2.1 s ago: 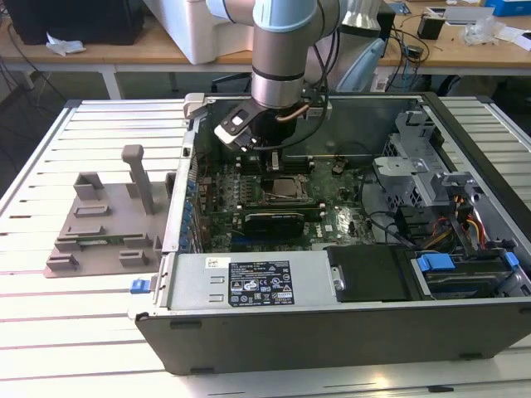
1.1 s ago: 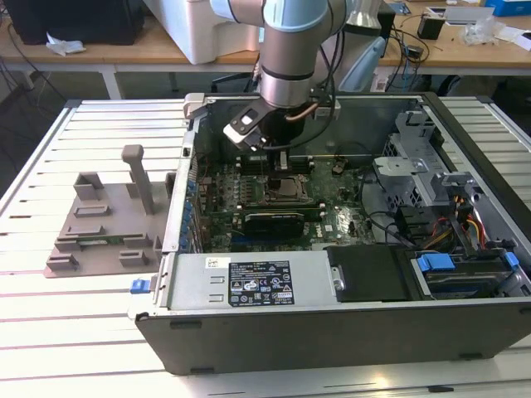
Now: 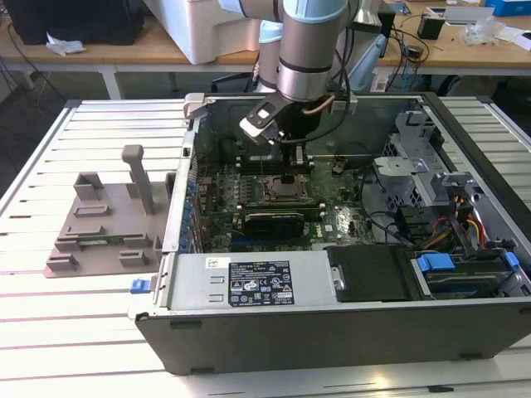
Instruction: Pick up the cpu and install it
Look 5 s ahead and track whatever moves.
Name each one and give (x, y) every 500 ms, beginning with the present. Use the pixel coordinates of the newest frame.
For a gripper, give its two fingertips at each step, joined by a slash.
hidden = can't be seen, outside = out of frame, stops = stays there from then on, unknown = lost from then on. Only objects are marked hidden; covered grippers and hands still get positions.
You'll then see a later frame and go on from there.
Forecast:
gripper: (286, 181)/(286, 180) (287, 176)/(287, 176) (287, 173)/(287, 172) (288, 168)/(288, 168) (288, 162)/(288, 162) (289, 158)/(289, 157) stops

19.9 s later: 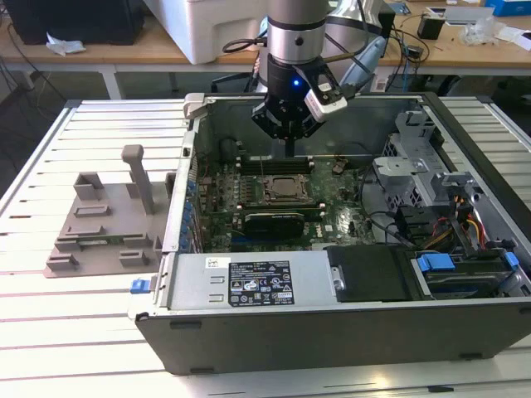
gripper: (288, 154)/(288, 154) (282, 154)/(282, 154) (279, 154)/(278, 154) (275, 154)/(274, 154) (272, 154)/(272, 154) (270, 154)/(269, 154) (266, 154)/(266, 154) (261, 154)/(260, 154) (254, 151)/(253, 151) (252, 147)/(252, 147) (257, 148)/(256, 148)

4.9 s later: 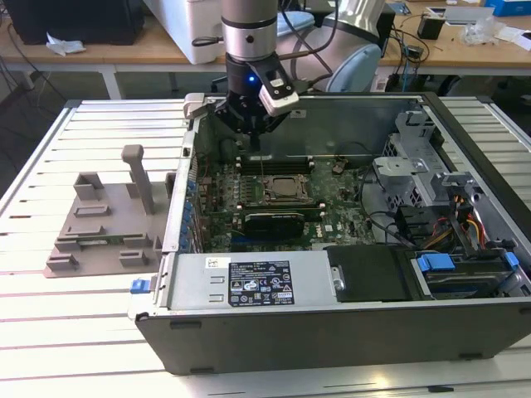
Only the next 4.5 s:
metal CPU socket retention lever: (262, 166) (273, 167) (280, 168) stops
gripper: (255, 148)/(255, 148) (265, 148)/(264, 148) (271, 148)/(271, 148) (271, 148)/(271, 148) (271, 148)/(271, 148) (271, 147)/(271, 147) (271, 147)/(271, 147) (271, 150)/(271, 150) stops

